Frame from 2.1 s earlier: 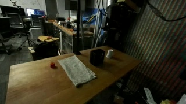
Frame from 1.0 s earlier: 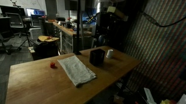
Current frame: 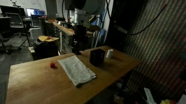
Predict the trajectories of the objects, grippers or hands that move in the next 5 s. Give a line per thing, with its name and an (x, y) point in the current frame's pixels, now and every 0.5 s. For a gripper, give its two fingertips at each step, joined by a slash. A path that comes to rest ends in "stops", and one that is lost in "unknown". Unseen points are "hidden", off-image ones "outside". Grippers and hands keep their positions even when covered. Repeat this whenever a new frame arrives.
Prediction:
light grey towel: (77, 70) (77, 70) (77, 70) (77, 70) (77, 70) (77, 70) (76, 70) (76, 69) (78, 61) (81, 53) (84, 45)
gripper: (83, 51)/(75, 52) (75, 50)/(67, 53) (78, 53)/(73, 56) (79, 58)/(74, 62) (78, 62)/(73, 66) (78, 65)/(74, 69) (76, 66)/(74, 68) (76, 64)/(75, 65) (77, 54)/(76, 54) (80, 43)/(79, 43) (86, 36)/(85, 36)

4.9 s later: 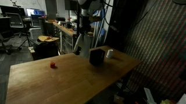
light grey towel: (83, 45) (89, 43) (92, 45) (94, 50) (94, 52) (93, 53) (93, 55) stops
gripper: (85, 36)/(84, 37) (92, 34)/(91, 35) (96, 37)/(95, 37) (99, 43)/(99, 43) (99, 46)/(98, 46) (98, 46)/(97, 46) (98, 49)/(97, 49) (98, 52)/(97, 52) (98, 54)/(98, 54) (99, 56)/(98, 56) (99, 56)/(98, 56)

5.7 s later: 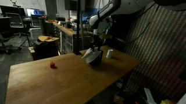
gripper: (99, 50)/(93, 52) (97, 46)/(92, 48) (94, 47)/(88, 50) (90, 49)/(87, 54) (88, 51)/(88, 58) (85, 52)/(87, 59) (83, 55)/(86, 62) (81, 52)/(83, 59) (81, 49)/(83, 56) (82, 49)/(84, 56) (83, 51)/(84, 57)

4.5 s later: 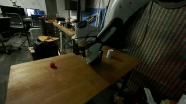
light grey towel: (92, 55) (92, 55) (93, 55) (93, 55) (93, 54) (93, 53) (93, 51) (94, 51) (93, 50) (94, 50) (95, 49)
gripper: (82, 49)/(84, 56) (83, 51)/(84, 57) (84, 51)/(86, 57) (85, 54)/(86, 56) (85, 53)/(85, 54) (86, 50)/(86, 51) (88, 47)/(88, 48) (90, 47)/(90, 48) (90, 47)/(90, 47) (90, 45)/(89, 45) (93, 45)/(92, 45)

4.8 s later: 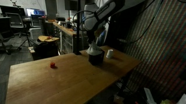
light grey towel: (94, 49) (96, 49) (96, 50) (97, 51) (97, 51) (97, 52) (97, 53) (97, 53) (96, 52) stops
gripper: (91, 45)/(91, 45) (95, 45)/(94, 46) (96, 47)/(96, 47) (97, 49)/(97, 49) (97, 51)/(97, 51) (97, 53)/(97, 53) (97, 54)/(97, 54) (97, 53)/(96, 54) (97, 51)/(93, 53) (96, 47)/(91, 50) (95, 47)/(91, 49)

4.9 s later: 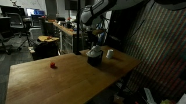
gripper: (96, 47)/(91, 49) (94, 45)/(92, 46) (93, 43)/(93, 43) (95, 43)/(95, 43) (97, 47)/(96, 47) (97, 50)/(96, 50) (94, 51)/(94, 51) (96, 54)/(96, 54) (96, 57)/(96, 57) (96, 56)/(96, 56) (95, 52)/(95, 53)

